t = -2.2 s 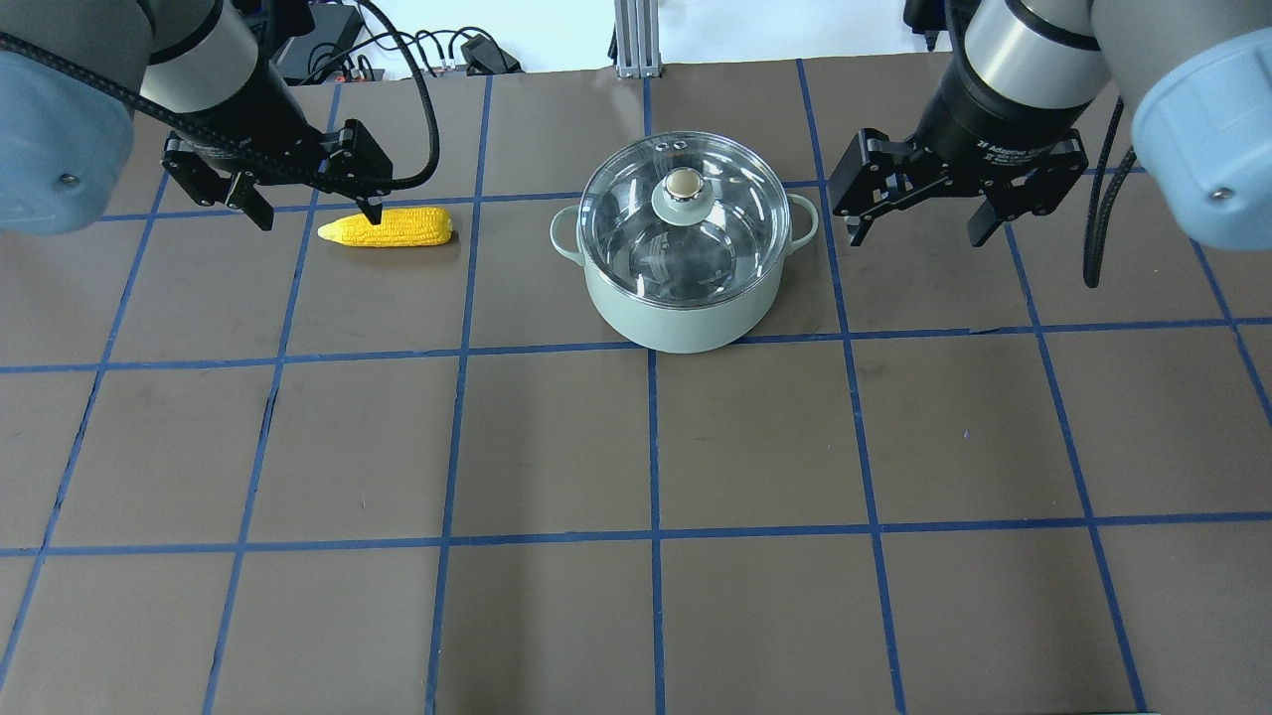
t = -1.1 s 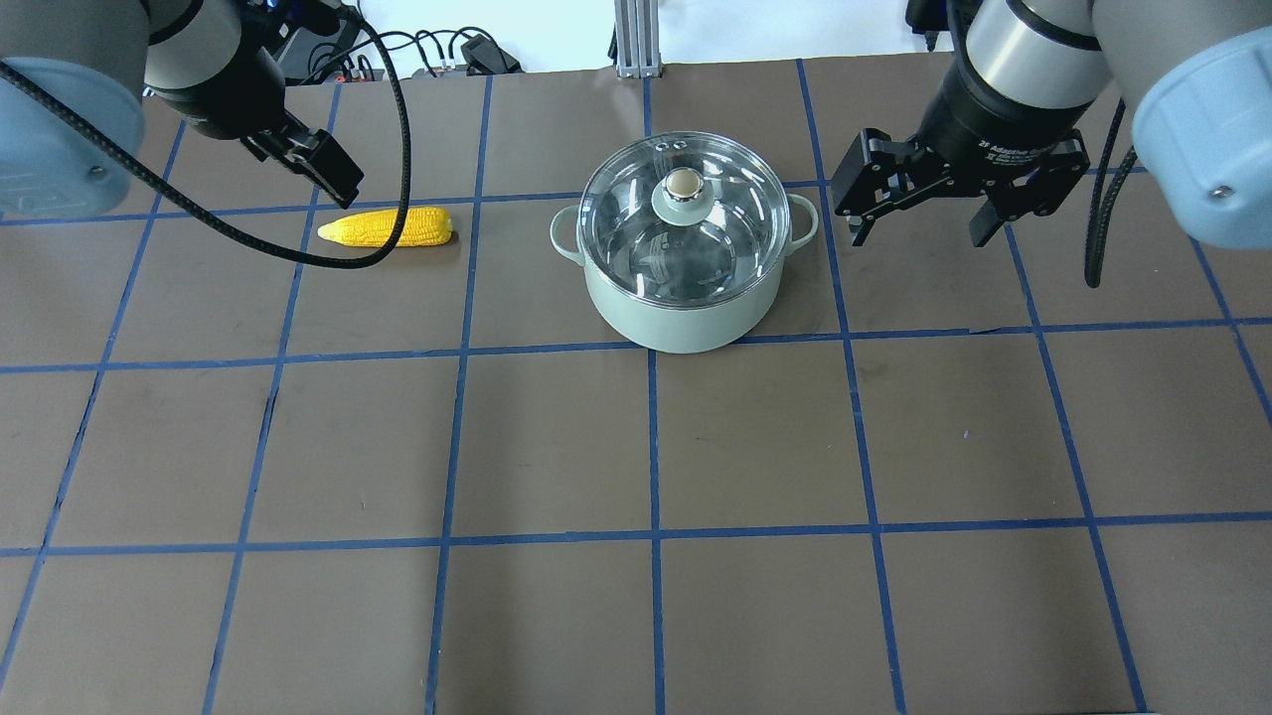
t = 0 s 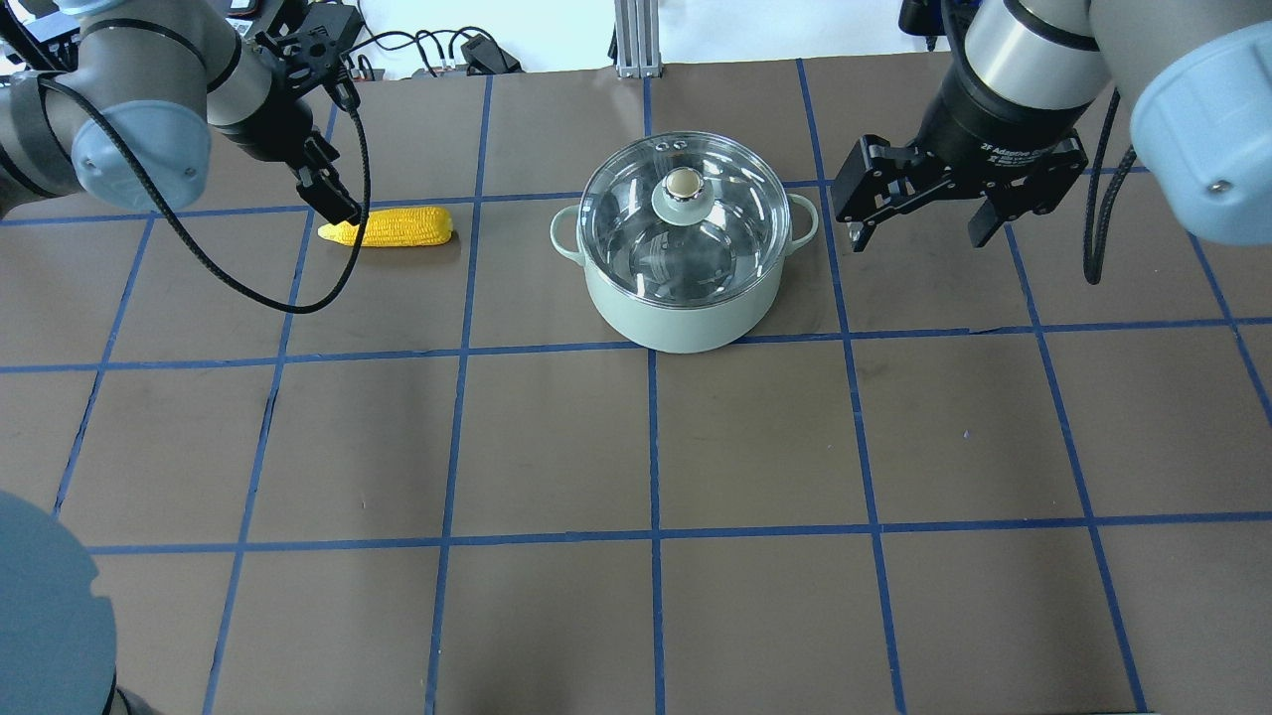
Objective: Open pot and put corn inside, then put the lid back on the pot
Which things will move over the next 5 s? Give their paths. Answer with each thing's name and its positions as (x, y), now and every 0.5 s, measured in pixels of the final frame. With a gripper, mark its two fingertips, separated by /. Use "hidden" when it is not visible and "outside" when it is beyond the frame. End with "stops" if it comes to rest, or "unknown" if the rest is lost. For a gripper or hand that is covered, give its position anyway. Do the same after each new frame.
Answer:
yellow corn cob: (388, 226) (388, 226) (388, 226) (388, 226) (388, 227) (388, 229) (377, 223) (364, 181) (436, 127) (576, 132) (657, 165)
glass pot lid with knob: (684, 219) (684, 219) (684, 219) (684, 219) (684, 215) (684, 207) (716, 199) (820, 207) (901, 245) (925, 255) (932, 249)
robot's left gripper: (333, 162)/(360, 218) (360, 182)/(379, 236) (373, 186)/(385, 241) (377, 189)/(386, 245) (382, 197)/(391, 252) (387, 209)/(396, 261) (377, 223)/(383, 252) (341, 175)/(349, 202) (424, 114)/(434, 140) (567, 120)/(577, 147) (652, 159)/(659, 186)
robot's right gripper: (859, 240)/(968, 237) (852, 215)/(959, 212) (732, 132)/(823, 131) (653, 160)/(732, 163) (653, 179)/(723, 182) (665, 184)/(705, 185) (680, 147)/(724, 147) (809, 156)/(864, 152) (862, 200)/(919, 195) (891, 204)/(946, 199) (899, 196)/(953, 191)

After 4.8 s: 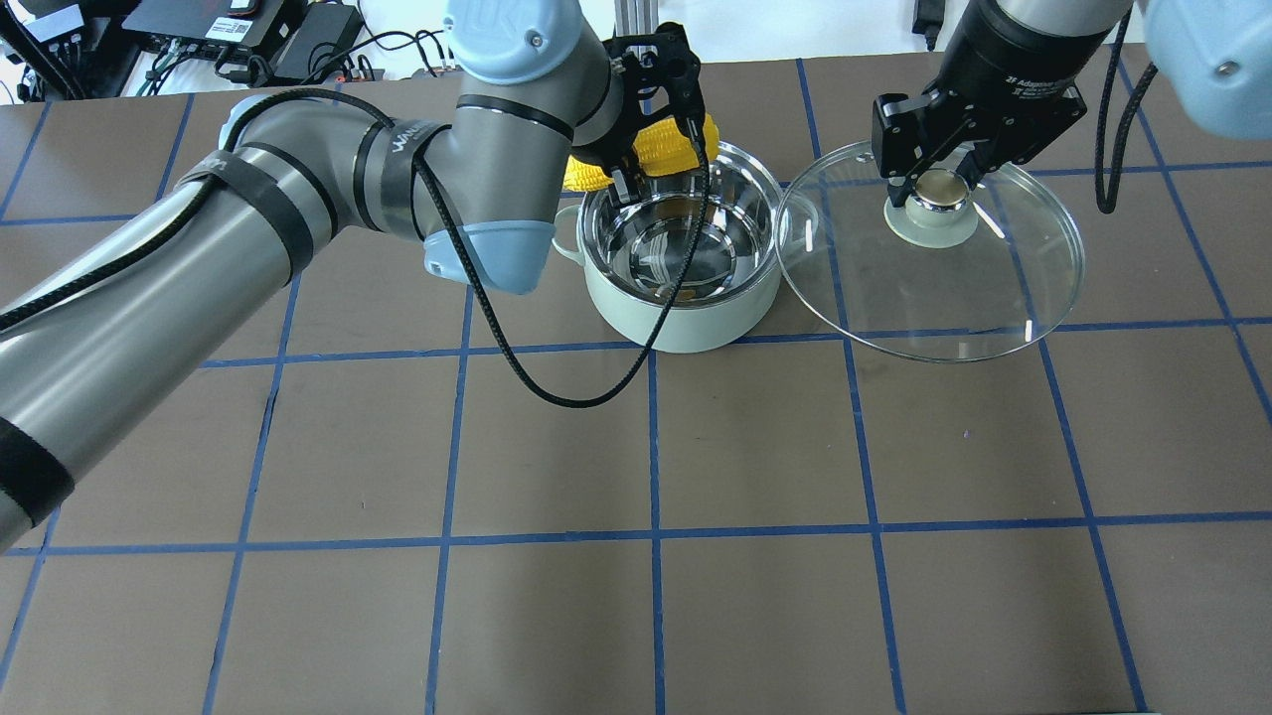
yellow corn cob: (642, 155) (682, 181) (683, 205) (683, 219) (682, 229) stops
glass pot lid with knob: (932, 250) (932, 246) (932, 245) (933, 244) (934, 244) (933, 235) (922, 196) (820, 185) (721, 202) (683, 213) (680, 221)
robot's left gripper: (629, 149)/(636, 176) (671, 171)/(677, 197) (673, 194)/(678, 219) (672, 206)/(677, 230) (663, 179)/(684, 233) (642, 154)/(680, 219) (484, 122)/(551, 172) (335, 157)/(420, 177) (303, 216)/(395, 212) stops
robot's right gripper: (898, 197)/(952, 192) (899, 194)/(953, 189) (900, 192)/(954, 186) (900, 192)/(954, 186) (901, 193)/(955, 186) (900, 187)/(954, 180) (893, 149)/(946, 140) (805, 130)/(854, 123) (701, 165)/(743, 165) (665, 176)/(706, 177) (661, 186)/(702, 187)

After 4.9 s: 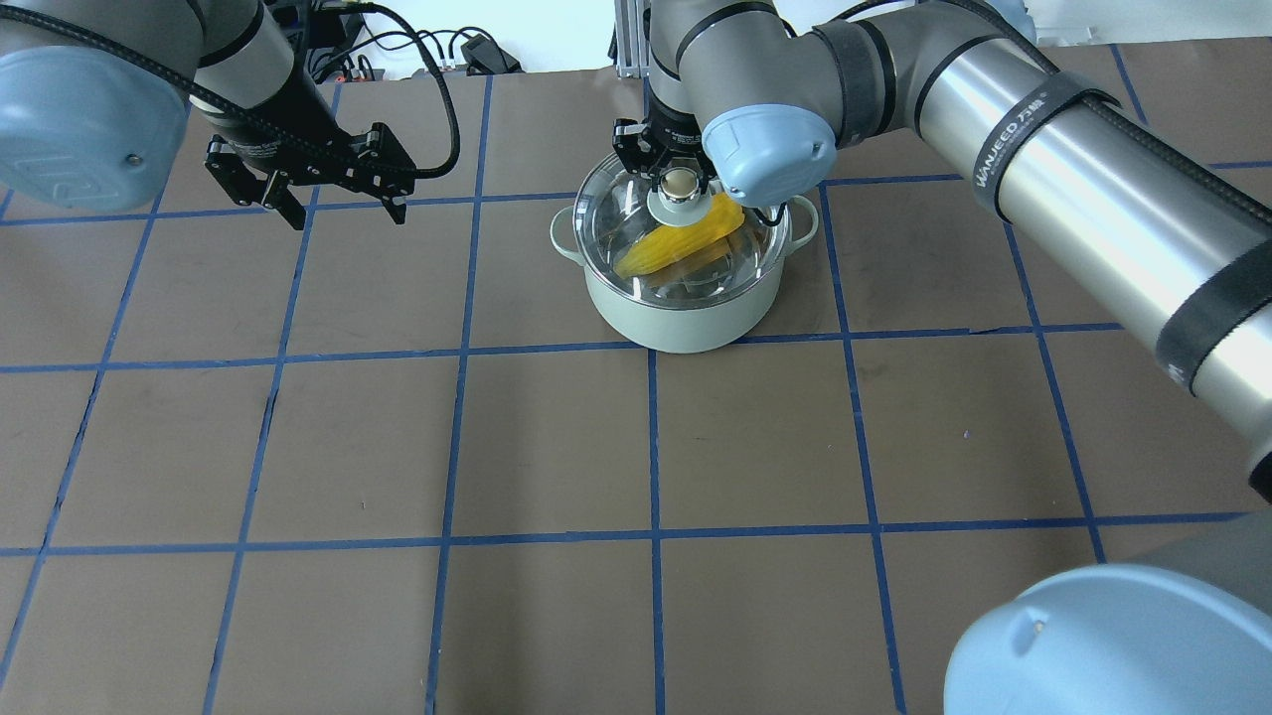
robot's right gripper: (661, 184)/(702, 186) (662, 191)/(702, 192) (667, 190)/(707, 192) (666, 180)/(706, 183) (665, 180)/(705, 182) (666, 183)/(706, 186) (667, 185)/(707, 187) (670, 186)/(710, 188) (668, 177)/(729, 180) (677, 144)/(760, 151) (769, 159)/(868, 168)

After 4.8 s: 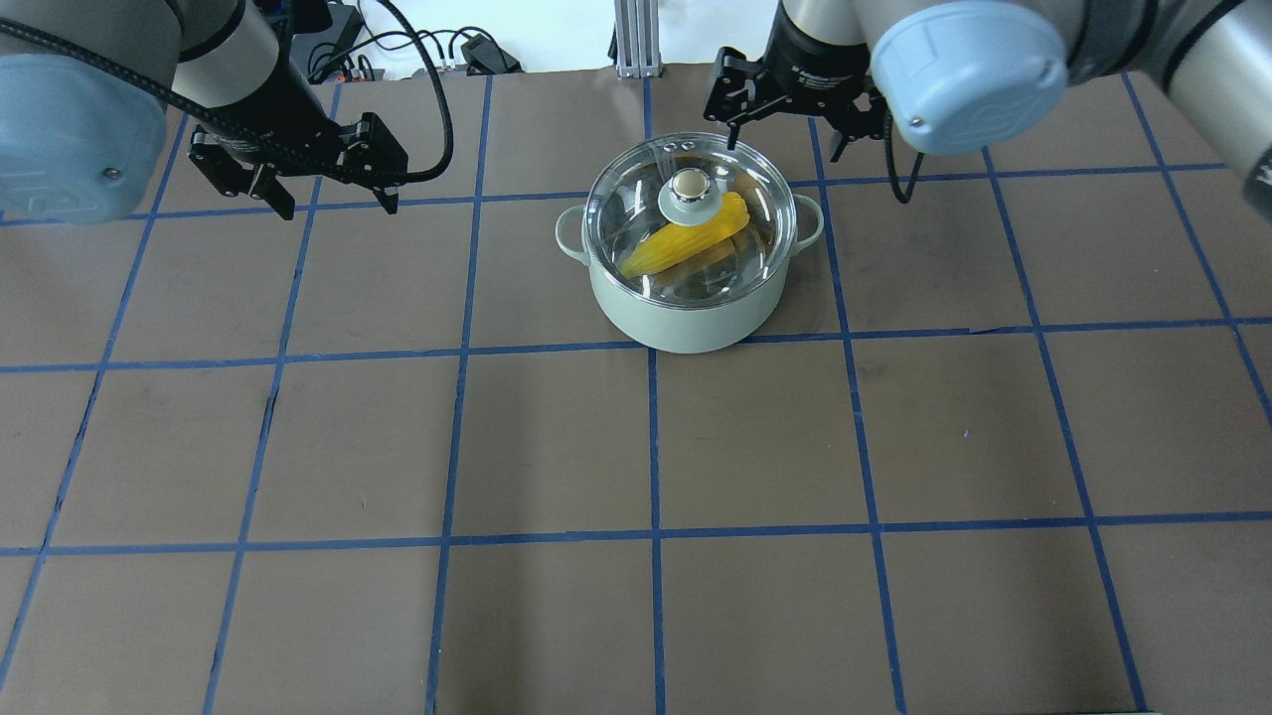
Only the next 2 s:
robot's right gripper: (732, 141)/(825, 152) (810, 193)/(918, 199) (843, 217)/(957, 213) (841, 213)/(955, 209) (835, 198)/(947, 194)

